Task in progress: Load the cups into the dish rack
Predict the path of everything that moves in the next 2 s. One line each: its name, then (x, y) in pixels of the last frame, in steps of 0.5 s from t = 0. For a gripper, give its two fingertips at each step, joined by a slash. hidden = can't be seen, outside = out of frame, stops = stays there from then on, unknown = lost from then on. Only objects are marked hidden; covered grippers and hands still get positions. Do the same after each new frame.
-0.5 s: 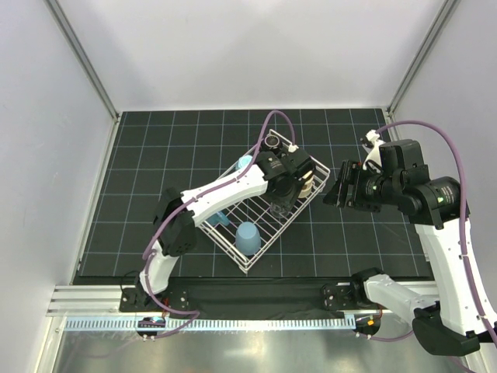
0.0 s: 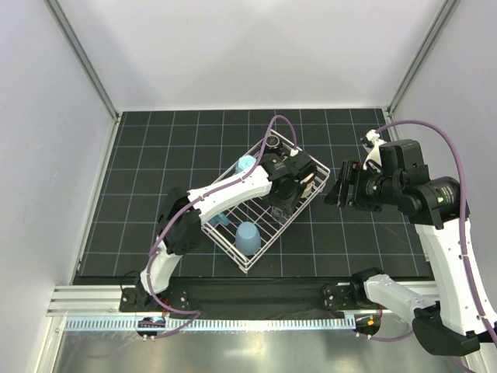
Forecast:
robot's left gripper: (275, 206)/(287, 212) (272, 210)/(286, 216) (268, 208)/(287, 217) (256, 176)/(278, 181) (205, 189)/(225, 186)
robot's right gripper: (327, 199)/(348, 202) (327, 199)/(348, 202) (327, 200)/(349, 203) (317, 199)/(338, 202) (314, 196)/(337, 205)

